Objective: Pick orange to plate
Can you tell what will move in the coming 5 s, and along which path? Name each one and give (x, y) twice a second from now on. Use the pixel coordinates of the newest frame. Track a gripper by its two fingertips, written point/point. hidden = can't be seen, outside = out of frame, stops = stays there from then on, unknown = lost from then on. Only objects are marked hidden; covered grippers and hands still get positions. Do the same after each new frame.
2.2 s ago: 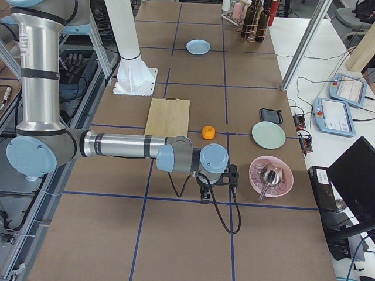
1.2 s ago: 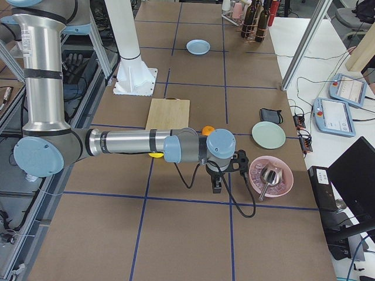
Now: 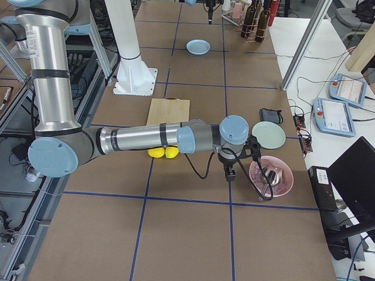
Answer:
light blue plate: (198, 47) (198, 47) (198, 47) (198, 47) (199, 46) (201, 40) (207, 53) (213, 66) (209, 72) (205, 79) (204, 83)
robot's left gripper: (208, 22)/(208, 26) (201, 33)/(201, 38) (198, 38)/(198, 43) (197, 40)/(198, 43) (197, 40)/(197, 40) (199, 32)/(199, 32) (211, 41)/(211, 41) (206, 60)/(206, 60) (202, 70)/(202, 70) (199, 73)/(199, 73) (200, 69)/(203, 71)
robot's right gripper: (224, 156)/(228, 176) (224, 156)/(228, 176) (224, 155)/(227, 176) (224, 155)/(227, 175) (224, 155)/(227, 175) (225, 153)/(228, 173) (225, 142)/(227, 161) (223, 119)/(223, 137) (221, 109)/(220, 125) (219, 108)/(218, 123) (216, 112)/(216, 126)

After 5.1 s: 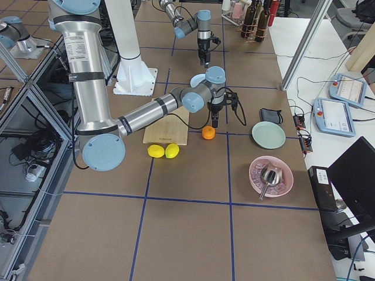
orange: (209, 132) (209, 132) (209, 132) (209, 132) (209, 132) (209, 131) (209, 118) (210, 105) (210, 93) (208, 86) (206, 82)
robot's left gripper: (201, 67)/(204, 70) (205, 57)/(209, 60) (213, 50)/(218, 53) (215, 47)/(221, 50) (217, 44)/(223, 47) (220, 41)/(225, 44) (224, 32)/(227, 36) (227, 17)/(227, 23) (222, 3)/(219, 10) outside/(215, 4) outside/(214, 0)
robot's right gripper: (215, 113)/(215, 127) (213, 116)/(213, 129) (213, 123)/(214, 135) (213, 123)/(214, 136) (211, 125)/(212, 138) (207, 128)/(208, 139) (208, 125)/(209, 135) (209, 108)/(211, 117) (207, 86)/(208, 95) (206, 80)/(206, 88) (205, 79)/(205, 86)

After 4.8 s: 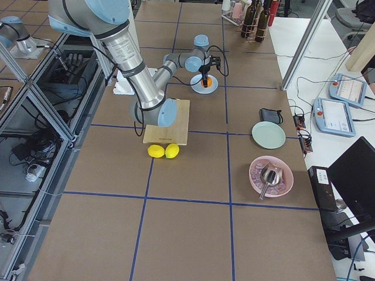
robot's left gripper: outside/(215, 1) outside outside outside outside stops
robot's right gripper: (205, 79)/(205, 87) (205, 79)/(205, 87) (207, 73)/(207, 82) (210, 69)/(209, 80) (215, 85)/(218, 97) (222, 110)/(227, 125) (225, 144)/(231, 162) (220, 170)/(224, 191) (211, 181)/(214, 202) stops

